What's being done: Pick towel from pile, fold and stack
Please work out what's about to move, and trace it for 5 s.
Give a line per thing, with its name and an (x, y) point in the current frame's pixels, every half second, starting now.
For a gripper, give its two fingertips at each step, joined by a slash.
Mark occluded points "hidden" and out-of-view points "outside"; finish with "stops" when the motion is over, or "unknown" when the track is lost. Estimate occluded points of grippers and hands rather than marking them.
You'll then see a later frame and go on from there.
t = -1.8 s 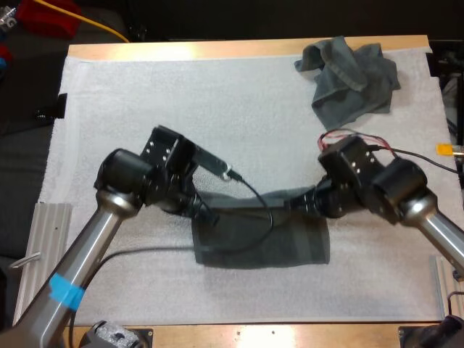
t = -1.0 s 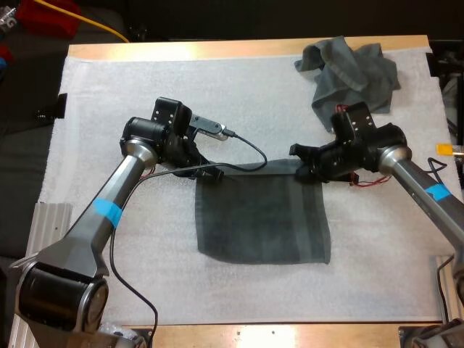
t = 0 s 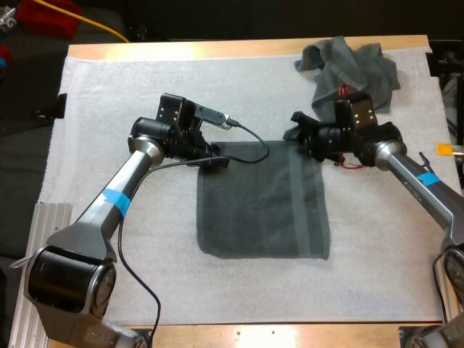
robot's left gripper: (202, 145)/(226, 149) (193, 145)/(222, 151) (174, 155)/(207, 162) (157, 181)/(192, 187) (148, 222)/(182, 228) (147, 226)/(181, 232) (149, 227)/(183, 233) (149, 227)/(183, 233) (149, 226)/(183, 232) (149, 225)/(183, 231) (163, 227)/(195, 231)
robot's right gripper: (290, 132)/(305, 139) (295, 139)/(315, 141) (321, 163)/(344, 159) (341, 178)/(367, 172) (355, 217)/(381, 213) (348, 249)/(372, 249) (338, 250)/(358, 256) (334, 249)/(352, 255) (322, 246)/(339, 253) (321, 247)/(332, 252) (328, 251)/(329, 252)

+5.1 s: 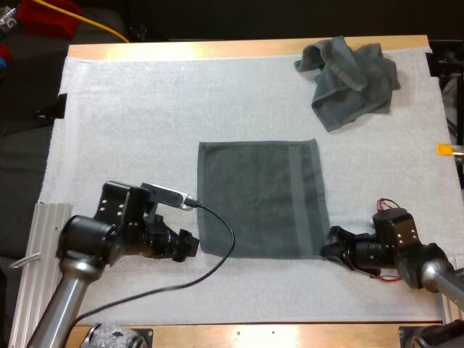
dark gray striped towel: (262, 200) (262, 200) (262, 200) (261, 201) (261, 202) (261, 202) (258, 225) (257, 231) (257, 222) (256, 208) (255, 202)
robot's left gripper: (169, 233)/(200, 236) (186, 233)/(214, 234) (206, 237)/(230, 233) (215, 242)/(235, 237) (221, 244)/(222, 244) (213, 246)/(213, 246) (212, 270)/(212, 271) (210, 274)/(210, 274) (205, 253)/(205, 254) (223, 225)/(223, 225) (216, 201)/(216, 201)
robot's right gripper: (328, 252)/(329, 252) (328, 252)/(329, 252) (328, 252)/(329, 252) (328, 252)/(329, 252) (327, 252)/(329, 253) (329, 246)/(330, 247) (315, 260)/(316, 260) (314, 272)/(316, 272) (300, 258)/(301, 258) (304, 220)/(305, 221) (306, 194)/(307, 195)

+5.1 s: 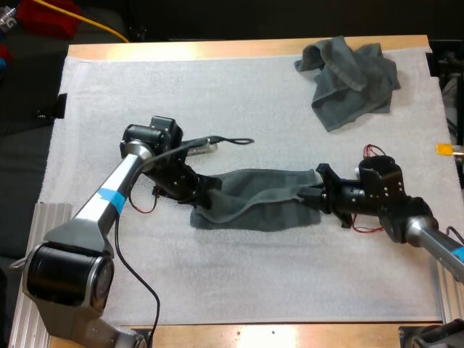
robot's left gripper: (213, 197)/(213, 197) (207, 184)/(207, 184) (210, 183)/(217, 180) (213, 187)/(233, 172) (204, 181)/(221, 166) (183, 165)/(205, 159) (170, 181)/(195, 178) (164, 190)/(190, 191) (169, 178)/(192, 178) stops
robot's right gripper: (306, 191)/(306, 191) (309, 180)/(310, 181) (310, 179)/(311, 180) (301, 157)/(310, 167) (298, 154)/(308, 161) (306, 167)/(319, 171) (322, 196)/(338, 196) (334, 202)/(366, 196) (352, 177)/(385, 175) (332, 181)/(357, 180) (319, 183)/(341, 188)

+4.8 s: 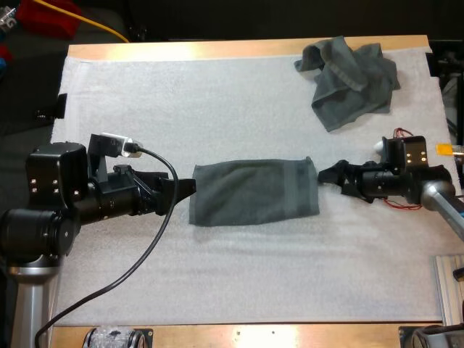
dark gray striped towel: (254, 192) (253, 192) (253, 192) (256, 193) (281, 193) (317, 192) (307, 194) (298, 197) (296, 197) (294, 198) (292, 198)
robot's left gripper: (170, 178)/(192, 179) (170, 178)/(192, 179) (170, 178)/(192, 179) (170, 178)/(192, 179) (168, 183)/(192, 182) (159, 190)/(186, 187) stops
robot's right gripper: (324, 180)/(347, 183) (306, 185)/(327, 189) (288, 186)/(309, 191) (297, 197)/(298, 198) (331, 194)/(332, 194) (371, 179)/(372, 178) (321, 193)/(322, 193) (296, 194)/(297, 194) (277, 199)/(292, 198) (262, 193)/(286, 190) (248, 208)/(272, 204)

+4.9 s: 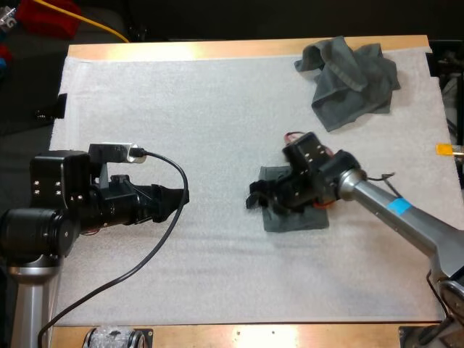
dark gray striped towel: (292, 198) (292, 198) (292, 198) (292, 198) (292, 198) (292, 198) (292, 198) (292, 198) (295, 196) (303, 193) (300, 192)
robot's left gripper: (159, 191)/(186, 188) (159, 191)/(186, 188) (161, 191)/(187, 189) (187, 205)/(214, 210) (201, 197)/(228, 199) (215, 202)/(239, 195) (236, 206)/(257, 193) (241, 213)/(260, 197) (273, 213)/(293, 196) (298, 213)/(320, 196) (302, 207)/(304, 206)
robot's right gripper: (252, 204)/(275, 200) (250, 209)/(274, 204) (265, 187)/(291, 176) (297, 198)/(331, 183) (306, 203)/(341, 185) stops

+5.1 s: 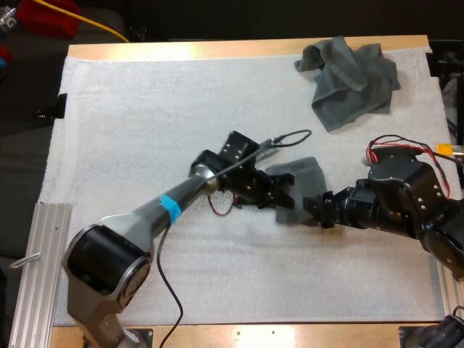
dark gray striped towel: (299, 192) (245, 191) (190, 191) (135, 190) (132, 190) stops
robot's left gripper: (296, 201)/(297, 200) (245, 190)/(246, 189) (175, 194)/(177, 194) (123, 193)/(125, 193) (112, 191)/(129, 190) (89, 172)/(122, 169) (112, 194)/(143, 188) (115, 196)/(145, 191) (93, 168)/(128, 162) (79, 174)/(118, 169) (88, 181)/(127, 178)
robot's right gripper: (307, 204)/(341, 186) (307, 204)/(341, 186) (307, 204)/(341, 186) (307, 204)/(341, 186) (307, 204)/(341, 186) (307, 204)/(341, 186) (307, 204)/(341, 186) (307, 204)/(341, 186) (308, 203)/(343, 185) (348, 170)/(388, 154) (427, 154)/outside

